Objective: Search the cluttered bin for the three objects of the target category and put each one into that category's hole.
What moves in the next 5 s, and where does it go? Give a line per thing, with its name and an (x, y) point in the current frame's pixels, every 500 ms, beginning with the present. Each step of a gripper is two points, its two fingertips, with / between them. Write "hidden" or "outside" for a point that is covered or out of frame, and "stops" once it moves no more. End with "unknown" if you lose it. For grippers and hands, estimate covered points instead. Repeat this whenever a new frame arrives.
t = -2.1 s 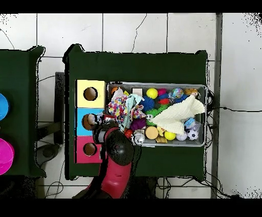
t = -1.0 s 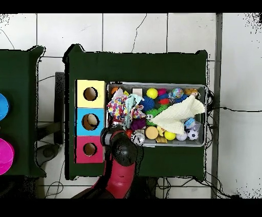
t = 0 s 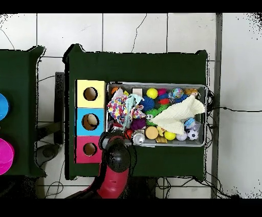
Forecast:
gripper: (117, 123)/(116, 131) (119, 127)/(118, 134) (124, 128)/(123, 135) (125, 127)/(124, 135) (126, 126)/(124, 133) (123, 120)/(122, 127) (121, 115)/(120, 123) (117, 117)/(117, 124) (115, 119)/(114, 126) (118, 119)/(118, 127) (118, 120)/(118, 127)

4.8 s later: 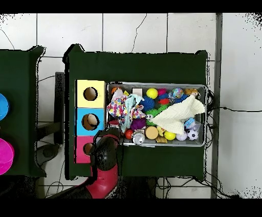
gripper: (118, 120)/(118, 127) (118, 123)/(118, 123) (118, 123)/(118, 123) (122, 124)/(122, 124) (125, 123)/(125, 123) (130, 122)/(130, 122) (131, 122)/(131, 122) (127, 121)/(127, 121) (126, 121)/(126, 121) (122, 120)/(122, 120) (121, 121)/(121, 121)

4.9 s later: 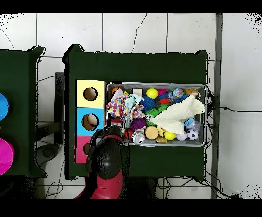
gripper: (120, 121)/(120, 121) (122, 122)/(122, 122) (124, 120)/(123, 127) (124, 120)/(123, 127) (122, 119)/(121, 127) (121, 120)/(121, 127) (120, 122)/(120, 130) (119, 124)/(119, 132) (120, 127)/(120, 134) (121, 127)/(121, 134) (118, 127)/(119, 134)

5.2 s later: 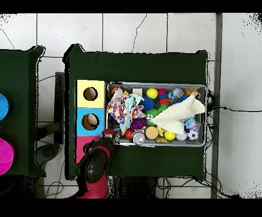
gripper: (116, 126)/(117, 133) (114, 126)/(115, 133) (115, 126)/(116, 133) (115, 126)/(116, 133) (115, 126)/(116, 133) (115, 127)/(116, 132) (116, 128)/(116, 131) (116, 128)/(116, 130) (119, 126)/(120, 129) (124, 121)/(124, 124) (128, 118)/(128, 121)

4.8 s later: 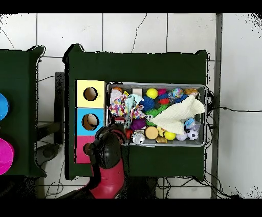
gripper: (126, 119)/(126, 122) (128, 118)/(128, 122) (126, 118)/(126, 121) (125, 116)/(126, 119) (123, 113)/(123, 116) (118, 111)/(119, 115) (116, 111)/(117, 114) (112, 109)/(113, 112) (102, 107)/(103, 110) (96, 106)/(97, 109) (94, 106)/(94, 109)

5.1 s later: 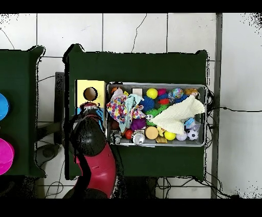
plastic-wrapped blue ball: (93, 113) (96, 114) (96, 114) (96, 115) (94, 116) (94, 117) (94, 117) (94, 117) (93, 118) (93, 121) (91, 122)
gripper: (94, 106)/(95, 109) (98, 107)/(99, 110) (99, 107)/(99, 110) (98, 109)/(99, 112) (97, 111)/(98, 114) (97, 112)/(98, 115) (98, 112)/(99, 115) (98, 112)/(99, 115) (97, 113)/(98, 116) (97, 118)/(98, 121) (92, 118)/(93, 121)

